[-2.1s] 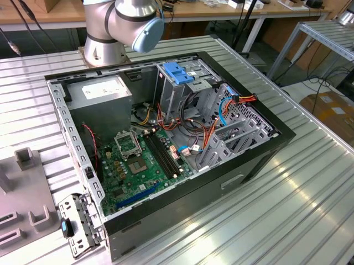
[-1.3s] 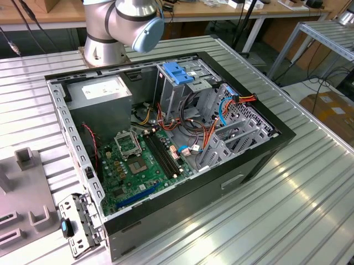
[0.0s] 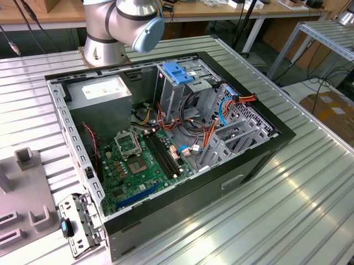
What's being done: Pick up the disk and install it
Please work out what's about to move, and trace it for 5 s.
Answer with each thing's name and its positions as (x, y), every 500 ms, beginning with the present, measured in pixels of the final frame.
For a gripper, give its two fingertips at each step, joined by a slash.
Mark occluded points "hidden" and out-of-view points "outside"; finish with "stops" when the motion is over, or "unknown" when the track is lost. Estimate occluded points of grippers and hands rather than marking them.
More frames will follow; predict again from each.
hard disk in blue caddy: hidden hidden hidden hidden hidden hidden hidden (2, 77) (4, 74) (5, 70) (6, 66)

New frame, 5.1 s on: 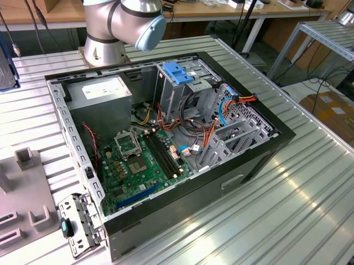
hard disk in blue caddy: (7, 65) (8, 61) (10, 57) (11, 53) (13, 50) (15, 48) (16, 47) (17, 48) (18, 50) (19, 52) (20, 53)

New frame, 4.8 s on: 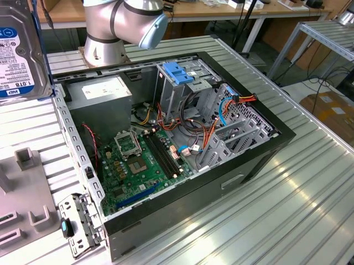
hard disk in blue caddy: (20, 53) (20, 54) (21, 55) (22, 55) (23, 56) (24, 57) (25, 58) (27, 59) (30, 61) (35, 63) (40, 65)
gripper: outside outside outside outside outside outside outside outside outside outside (6, 49)/(10, 60)

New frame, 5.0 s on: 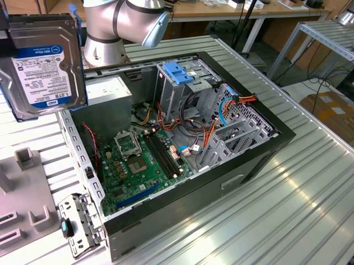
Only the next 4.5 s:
hard disk in blue caddy: (40, 65) (52, 64) (60, 63) (65, 63) (70, 63) (76, 63) (82, 63) (87, 63) (92, 63) (95, 63)
gripper: (6, 49)/(10, 60) (30, 47)/(35, 58) (35, 47)/(40, 58) (40, 47)/(46, 58) (47, 47)/(52, 58) (52, 47)/(58, 58) (60, 48)/(65, 58) (65, 48)/(71, 58) (69, 48)/(76, 58) (74, 48)/(80, 58)

